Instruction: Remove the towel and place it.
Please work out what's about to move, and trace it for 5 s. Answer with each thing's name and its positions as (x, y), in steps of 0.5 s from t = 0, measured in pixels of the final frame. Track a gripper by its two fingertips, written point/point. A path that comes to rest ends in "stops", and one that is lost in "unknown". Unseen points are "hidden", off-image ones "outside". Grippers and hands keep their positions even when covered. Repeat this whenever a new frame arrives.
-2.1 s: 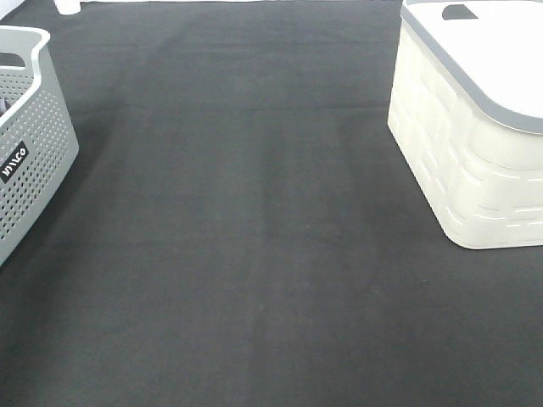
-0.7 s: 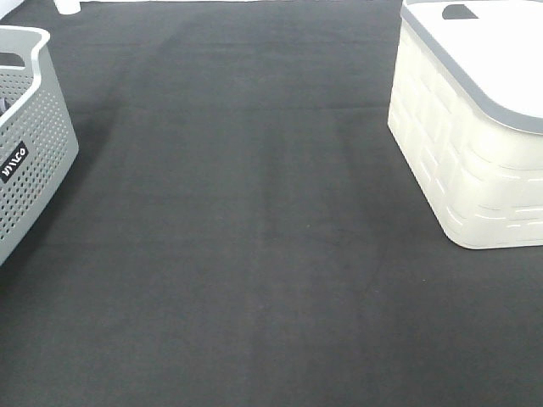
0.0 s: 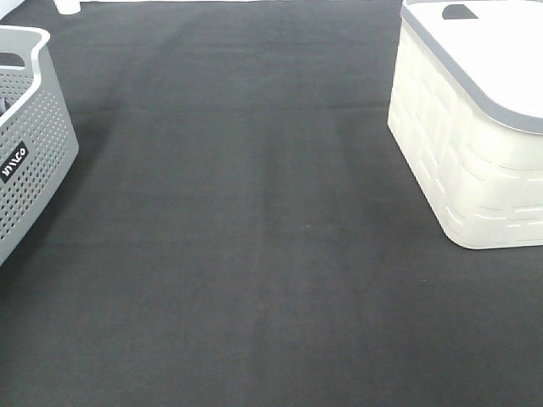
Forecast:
grey-purple towel: (3, 107) (3, 107) (3, 107) (3, 107) (3, 109) (5, 100) (6, 90) (41, 42) (162, 51) (131, 79) (165, 85)
right gripper: outside outside outside outside outside outside outside outside outside (445, 116)/(452, 70) (416, 76)/(424, 42)

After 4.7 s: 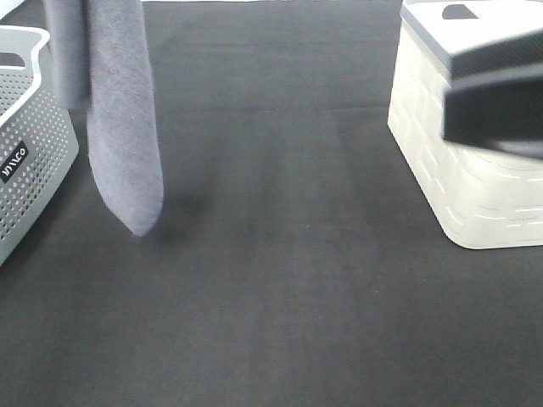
grey-purple towel: (113, 89) (191, 84) (248, 84) (274, 91) (289, 98) (311, 98) (308, 94) (303, 91) (306, 90) (315, 93) (331, 104)
right gripper: (445, 116)/(452, 70) (402, 56)/(409, 28) (355, 30)/(364, 14) (303, 53)/(314, 39) (291, 45)/(303, 36) (266, 74)/(281, 67) (256, 109)/(272, 100) (247, 143)/(263, 133) (247, 156)/(263, 146) (256, 150)/(271, 140) (275, 159)/(285, 150)

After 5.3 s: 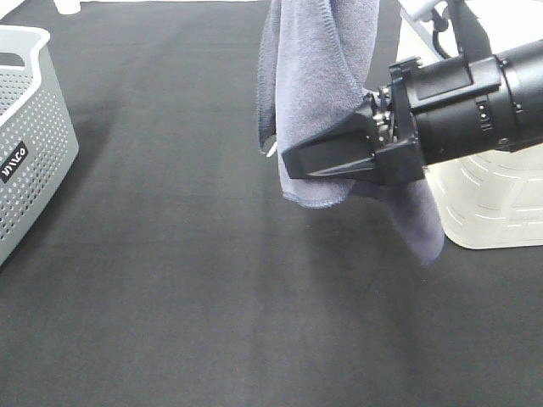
grey-purple towel: (339, 110) (349, 113) (338, 131) (324, 134) (288, 136) (282, 104) (274, 76) (274, 63) (276, 52) (261, 74) (250, 129)
left gripper: outside outside outside outside outside outside outside outside outside (167, 53)/(173, 56) (148, 116)/(154, 120)
right gripper: (286, 164)/(293, 155) (299, 154)/(303, 148) (321, 198)/(323, 191) (353, 185)/(351, 178) (366, 174)/(362, 166) (374, 103)/(370, 96) (380, 30)/(376, 23) outside outside (305, 70)/(301, 66) (318, 136)/(313, 132)

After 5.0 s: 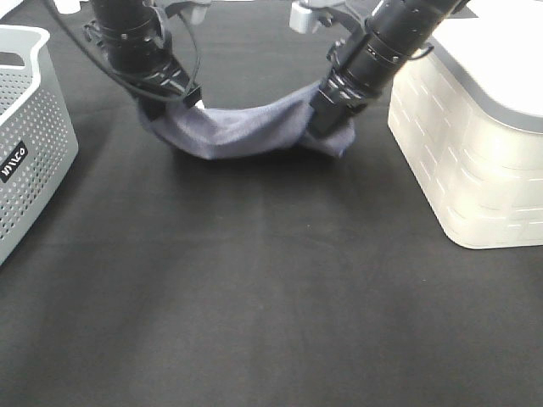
grey-purple towel: (250, 129) (254, 154) (250, 176) (250, 202) (252, 220) (252, 228) (249, 234) (245, 240) (243, 244) stops
left gripper: (148, 116)/(154, 120) (137, 171)/(144, 174) (112, 212)/(119, 216) (102, 249)/(109, 253) (99, 256)/(106, 260) (98, 256)/(105, 260) (94, 269)/(105, 276) (90, 284)/(106, 295) (94, 288)/(123, 306) (110, 277)/(161, 305) (88, 284)/(132, 316)
right gripper: (318, 136)/(313, 132) (340, 188)/(335, 185) (355, 210)/(358, 208) (361, 255)/(366, 252) (370, 296)/(375, 292) (364, 307)/(373, 302) (358, 296)/(379, 292) (353, 282)/(389, 278) (351, 269)/(395, 267) (352, 259)/(397, 257) (358, 228)/(406, 226)

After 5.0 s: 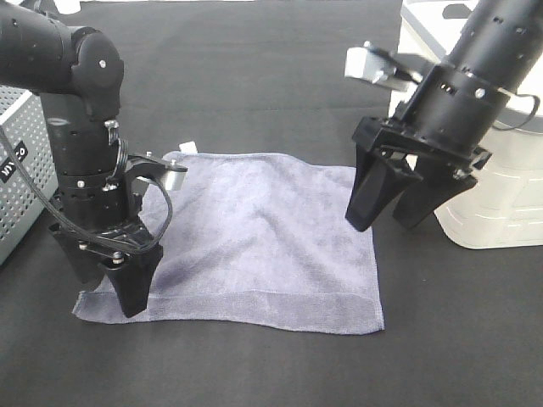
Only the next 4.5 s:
left gripper: (88, 284)/(132, 316) (92, 303)/(119, 323) (96, 310)/(106, 316) (90, 310)/(98, 314) (65, 340)/(72, 344) (72, 344)/(94, 371) (65, 311)/(95, 342) (57, 285)/(96, 313) (53, 273)/(96, 300) (53, 272)/(96, 300)
right gripper: (358, 228)/(406, 226) (364, 225)/(413, 221) (364, 225)/(413, 221) (364, 225)/(413, 221) (367, 226)/(417, 222) (367, 227)/(418, 223) (369, 239)/(421, 235) (349, 254)/(403, 243) (339, 276)/(393, 261) (344, 305)/(396, 288)

